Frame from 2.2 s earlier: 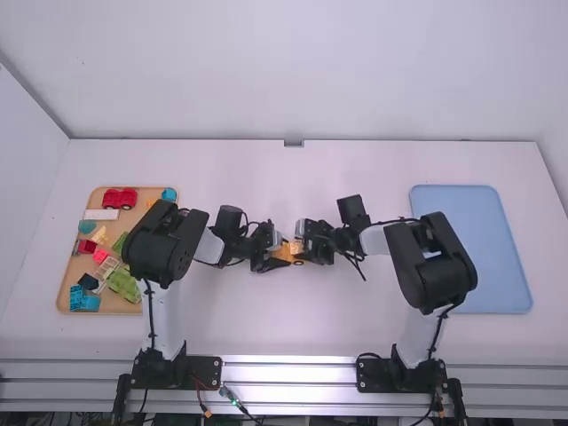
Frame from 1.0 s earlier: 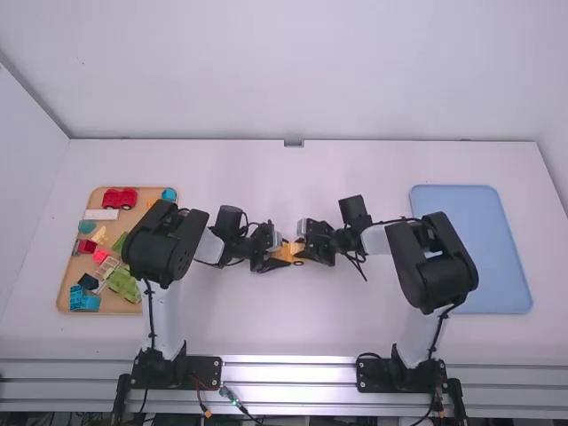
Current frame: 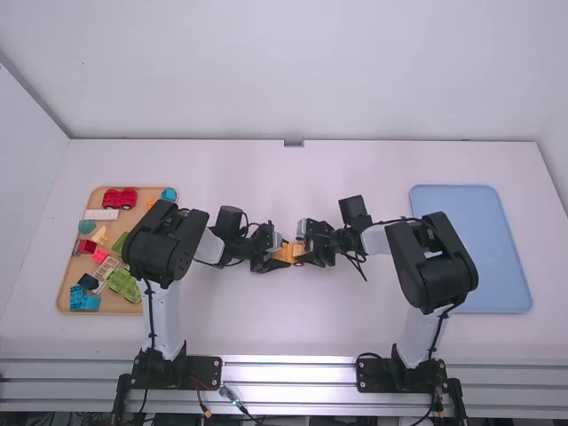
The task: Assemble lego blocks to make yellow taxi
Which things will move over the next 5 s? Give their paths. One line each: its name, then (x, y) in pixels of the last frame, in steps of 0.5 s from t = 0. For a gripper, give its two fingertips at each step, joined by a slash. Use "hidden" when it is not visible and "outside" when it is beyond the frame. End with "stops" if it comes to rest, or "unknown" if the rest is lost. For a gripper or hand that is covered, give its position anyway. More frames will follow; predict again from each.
robot's right gripper: (295, 258)/(297, 240) (295, 256)/(296, 246) (294, 258)/(295, 248) (289, 260)/(290, 251) (294, 258)/(295, 248) (293, 259)/(293, 249) (292, 263)/(293, 243) (295, 249)/(295, 249) stops

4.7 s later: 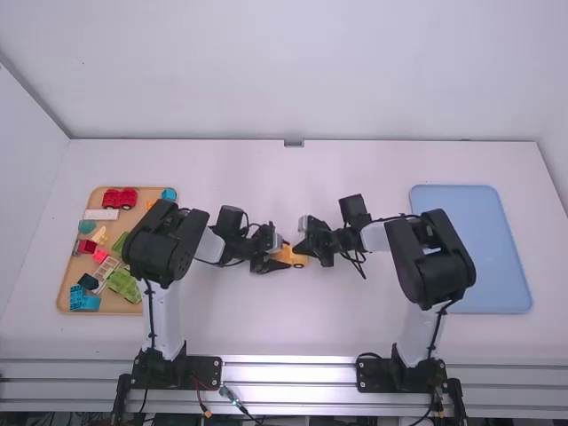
robot's left gripper: (289, 246)/(290, 265) (289, 245)/(290, 264) (288, 235)/(291, 266) (263, 219)/(272, 248) (139, 208)/(171, 213) (62, 219)/(100, 218) (74, 229)/(100, 239) (86, 234)/(105, 243) (93, 235)/(110, 242) (98, 238)/(110, 243) (99, 239)/(107, 242)
robot's right gripper: (295, 253)/(295, 253) (295, 257)/(296, 241) (296, 247)/(304, 213) (297, 243)/(306, 210) (297, 239)/(307, 206) (299, 236)/(313, 206) stops

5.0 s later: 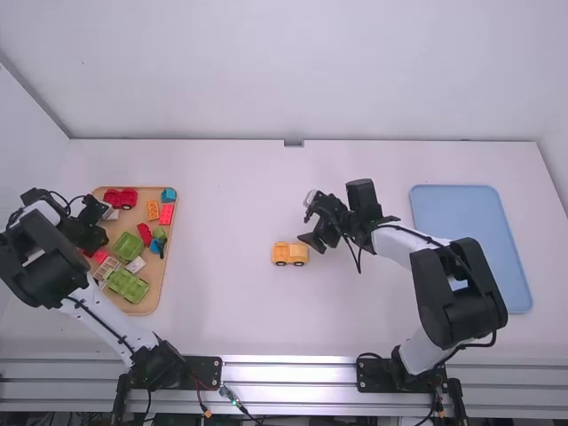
yellow sloped lego brick: hidden hidden hidden hidden (232, 170) (276, 175) (285, 174) stops
robot's left gripper: (99, 239)/(107, 242) (102, 241)/(108, 243) (106, 216)/(112, 218) (144, 168)/(150, 172) (239, 171)/(245, 176) (278, 179)/(284, 184) (286, 176)/(292, 180) stops
robot's right gripper: (299, 236)/(313, 207) (299, 237)/(313, 208) (295, 226)/(312, 198) (285, 201)/(304, 174) (286, 185)/(307, 162) (286, 178)/(306, 159) (287, 174)/(304, 158) (285, 178)/(299, 163) (283, 178)/(293, 168) stops

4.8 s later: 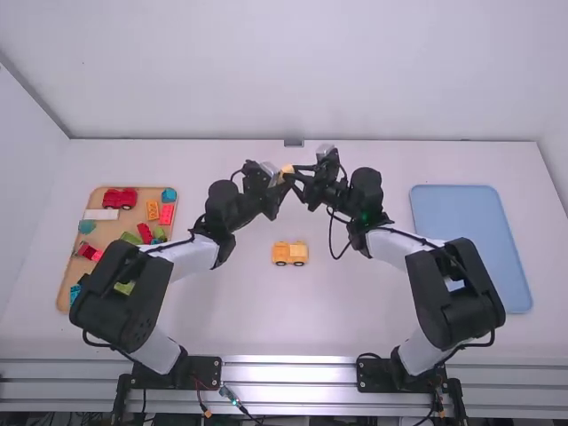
yellow sloped lego brick: (286, 173) (288, 175) (289, 177) (294, 187) (300, 200) (284, 217) (271, 231) (258, 246) (256, 251) stops
robot's left gripper: (287, 176)/(293, 180) (290, 179)/(295, 184) (291, 179)/(296, 184) (279, 181)/(303, 205) (225, 191)/(248, 205) (198, 190)/(222, 206) (176, 190)/(199, 211) (145, 196)/(176, 215) (132, 203)/(170, 217) (134, 203)/(172, 217) (164, 201)/(195, 222)
robot's right gripper: (284, 174)/(291, 168) (279, 178)/(290, 168) (283, 175)/(290, 169) (287, 184)/(294, 179) (296, 195)/(303, 188) (271, 214)/(275, 204) (244, 241)/(246, 231) (246, 249)/(247, 240) (247, 256)/(248, 247) (246, 264)/(250, 234) (252, 235)/(258, 206)

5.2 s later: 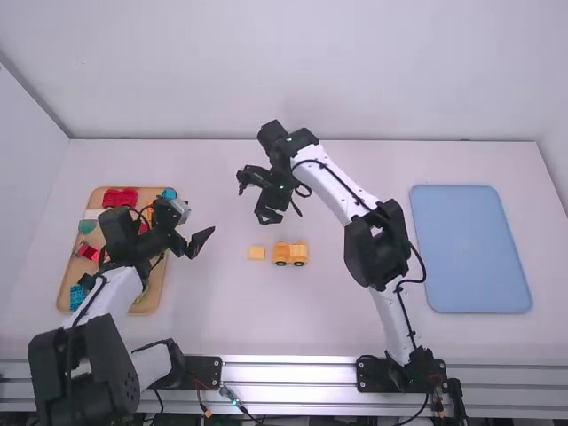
yellow sloped lego brick: (257, 253) (257, 253) (257, 253) (257, 253) (257, 253) (258, 251) (261, 247) (264, 244) (270, 243) (280, 245) (281, 248)
robot's left gripper: (188, 203)/(214, 227) (237, 215)/(246, 246) (254, 226)/(254, 261) (260, 230)/(259, 263) (261, 241)/(260, 261) (260, 247)/(260, 258) (260, 246)/(260, 256) (259, 236)/(259, 246) (275, 240)/(275, 250) (283, 242)/(283, 252) (283, 244)/(283, 254)
robot's right gripper: (263, 222)/(272, 194) (279, 222)/(294, 191) (314, 251)/(322, 219) (308, 263)/(313, 228) (305, 260)/(310, 226) (306, 259)/(312, 226) (294, 268)/(298, 234) (292, 267)/(296, 234) (290, 268)/(293, 237) (290, 262)/(291, 242) (289, 262)/(290, 243)

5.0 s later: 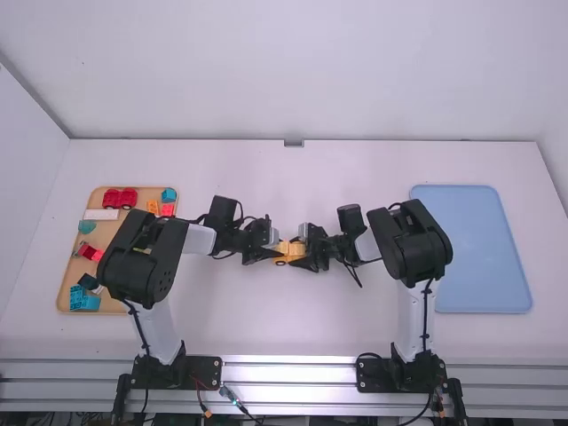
robot's left gripper: (283, 244)/(283, 254) (284, 246)/(284, 256) (284, 240)/(284, 268) (283, 240)/(284, 243) (283, 248)/(283, 248) (283, 253)/(283, 253) (279, 240)/(284, 270) (240, 175)/(261, 210) (181, 168)/(219, 182) (166, 175)/(204, 183) (166, 179)/(204, 186)

